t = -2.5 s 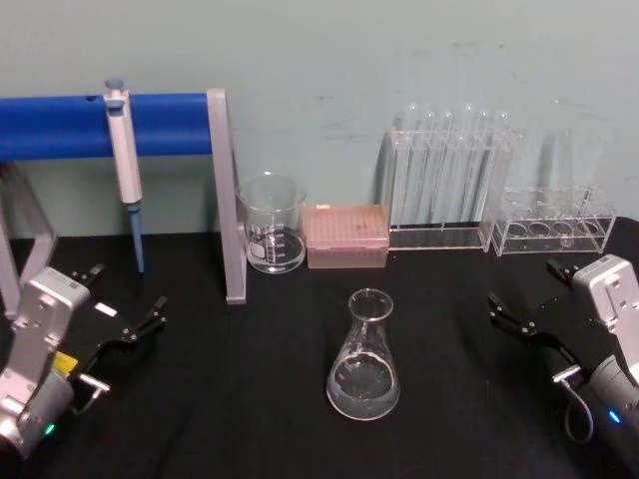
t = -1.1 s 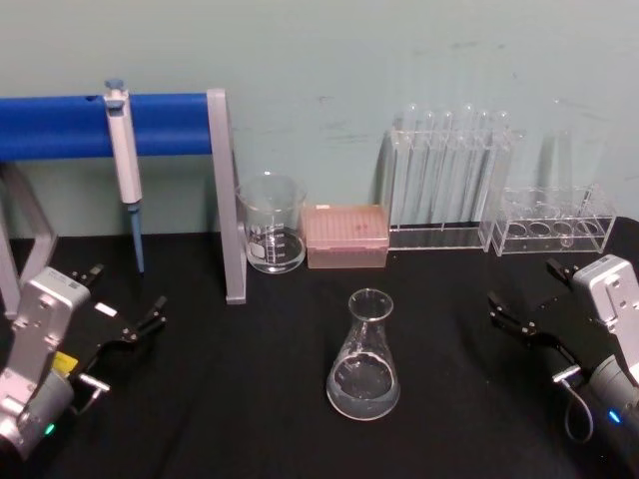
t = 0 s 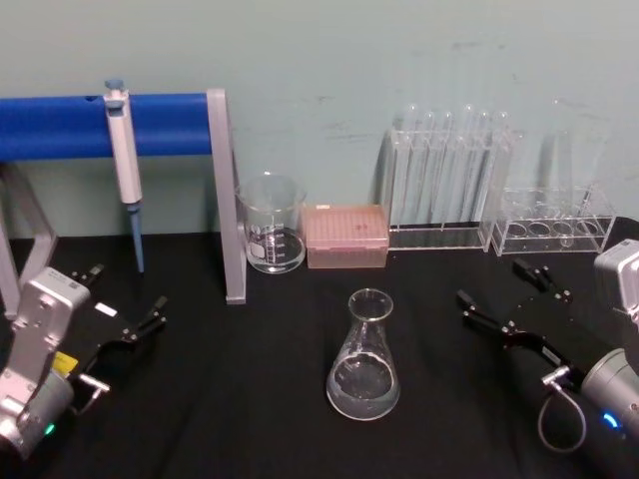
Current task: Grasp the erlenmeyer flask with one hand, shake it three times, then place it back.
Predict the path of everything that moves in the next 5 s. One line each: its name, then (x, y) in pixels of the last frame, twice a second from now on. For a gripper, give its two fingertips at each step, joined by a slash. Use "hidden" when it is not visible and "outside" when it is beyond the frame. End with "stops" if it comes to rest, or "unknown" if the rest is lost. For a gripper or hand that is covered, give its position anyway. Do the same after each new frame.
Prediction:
robot's right gripper: (463, 295)/(518, 264) (418, 319)/(466, 284) (383, 347)/(426, 306) (365, 348)/(407, 305) (352, 343)/(393, 299) (342, 339)/(384, 296) (334, 336)/(375, 293) (333, 336)/(374, 293) (338, 328)/(368, 298) (344, 323)/(363, 303) (347, 313)/(367, 294)

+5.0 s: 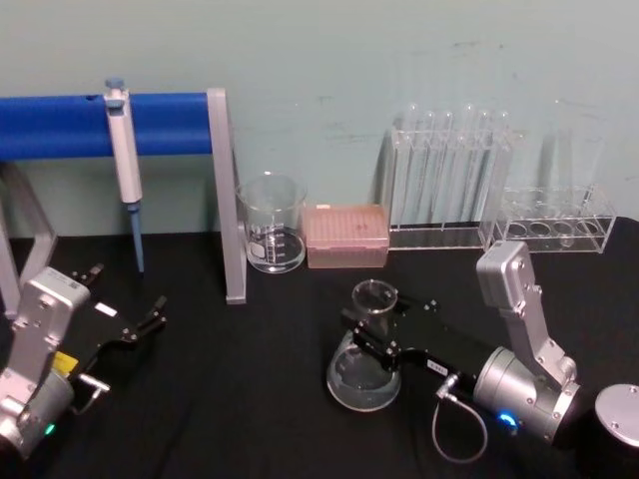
glass erlenmeyer flask: (365, 350) (375, 305) (382, 291) (370, 299) (356, 307) (342, 314) (353, 311) (400, 295) (444, 283) (456, 281) (422, 288)
robot's right gripper: (347, 313)/(367, 294) (359, 261)/(382, 243) (366, 248)/(390, 230) (360, 254)/(384, 237) (324, 273)/(347, 254) (305, 284)/(327, 264) (333, 268)/(356, 249) (386, 249)/(410, 234) (432, 241)/(458, 227) (449, 237)/(476, 224) (416, 243)/(441, 229)

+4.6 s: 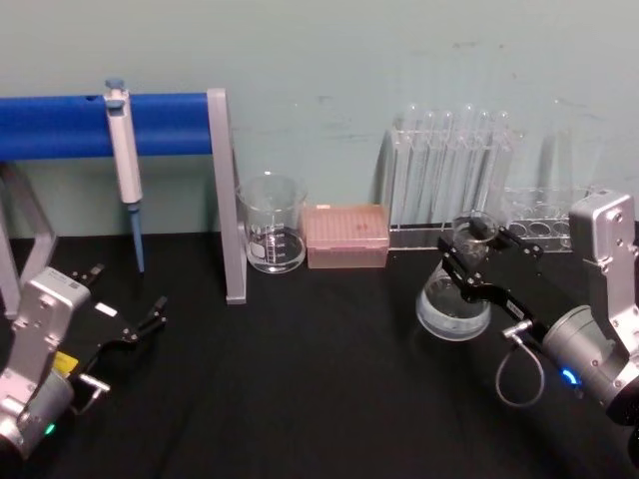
glass erlenmeyer flask: (457, 280) (413, 289) (358, 313) (331, 333) (328, 334) (363, 315) (417, 293) (442, 286) (434, 287) (398, 297) (372, 306)
robot's right gripper: (447, 237)/(473, 224) (403, 246)/(428, 232) (344, 269)/(368, 251) (310, 294)/(332, 274) (302, 299)/(323, 278) (344, 272)/(367, 254) (404, 248)/(429, 233) (431, 244)/(457, 230) (426, 243)/(451, 229) (383, 254)/(407, 238) (357, 261)/(381, 244)

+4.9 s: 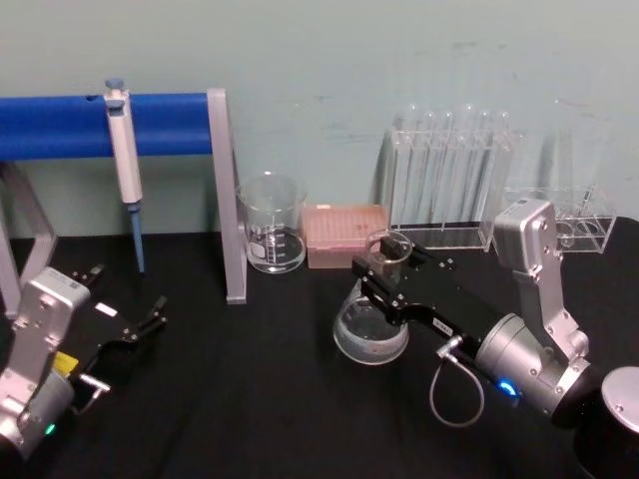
glass erlenmeyer flask: (374, 301) (363, 324) (361, 345) (359, 358) stops
robot's right gripper: (360, 259)/(384, 243) (347, 282)/(369, 265) (345, 305)/(367, 288) (343, 317)/(364, 300) (345, 319)/(366, 302) (345, 319)/(366, 302) (339, 324)/(372, 297) (333, 331)/(379, 293) (338, 334)/(384, 295) (363, 342)/(409, 302) (394, 329)/(443, 290)

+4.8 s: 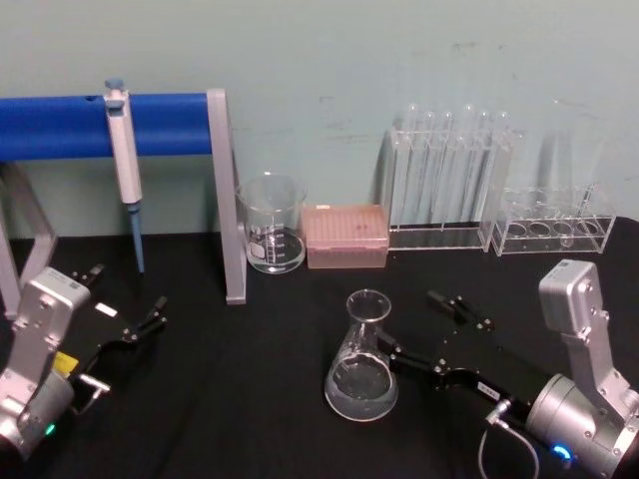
robot's right gripper: (381, 338)/(429, 298) (411, 311)/(463, 277) (422, 294)/(478, 268) (419, 304)/(474, 280) stops

